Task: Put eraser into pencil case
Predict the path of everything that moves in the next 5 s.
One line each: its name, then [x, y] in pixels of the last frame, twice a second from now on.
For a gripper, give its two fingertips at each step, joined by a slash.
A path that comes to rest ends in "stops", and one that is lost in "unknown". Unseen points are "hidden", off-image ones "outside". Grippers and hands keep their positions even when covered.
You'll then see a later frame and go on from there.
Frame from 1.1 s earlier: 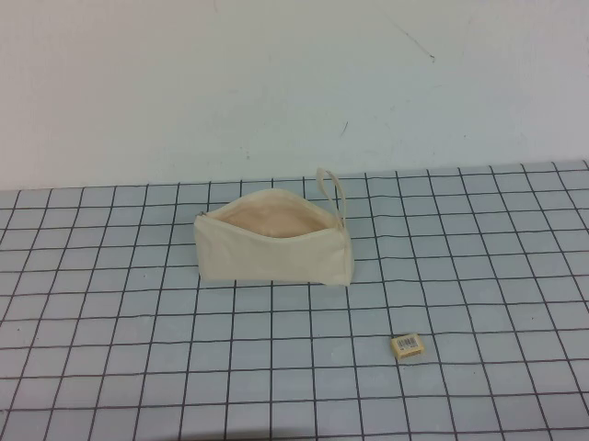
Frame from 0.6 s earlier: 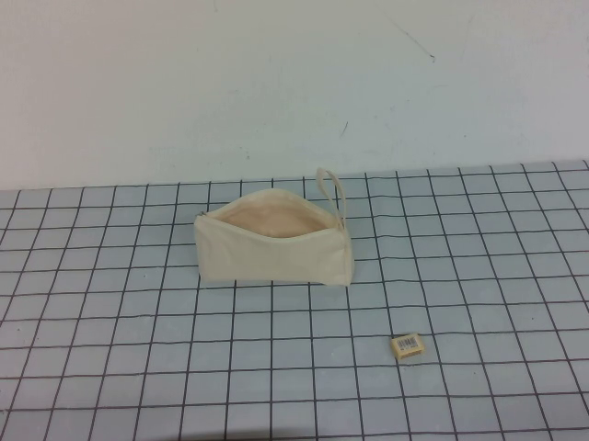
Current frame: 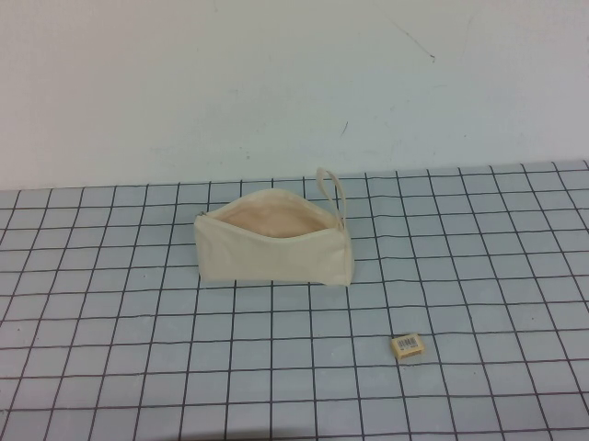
small yellow eraser: [408, 346] [408, 346] [408, 346] [408, 346] [408, 346] [408, 346] [408, 346] [408, 346] [387, 322] [336, 261] [274, 186]
robot's right gripper: outside outside outside outside outside [454, 306]/[454, 306] [398, 339]/[429, 320] [392, 348]/[421, 333] [388, 344]/[408, 334] [298, 170]/[319, 165] [264, 173]/[290, 171]

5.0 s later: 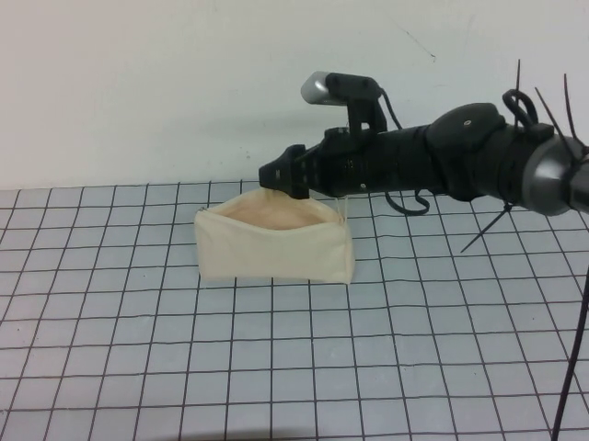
robot's right gripper: [264, 173]/[290, 171] [272, 69]/[275, 67] [479, 110]/[480, 109] [563, 315]/[564, 314] outside outside outside outside outside outside outside

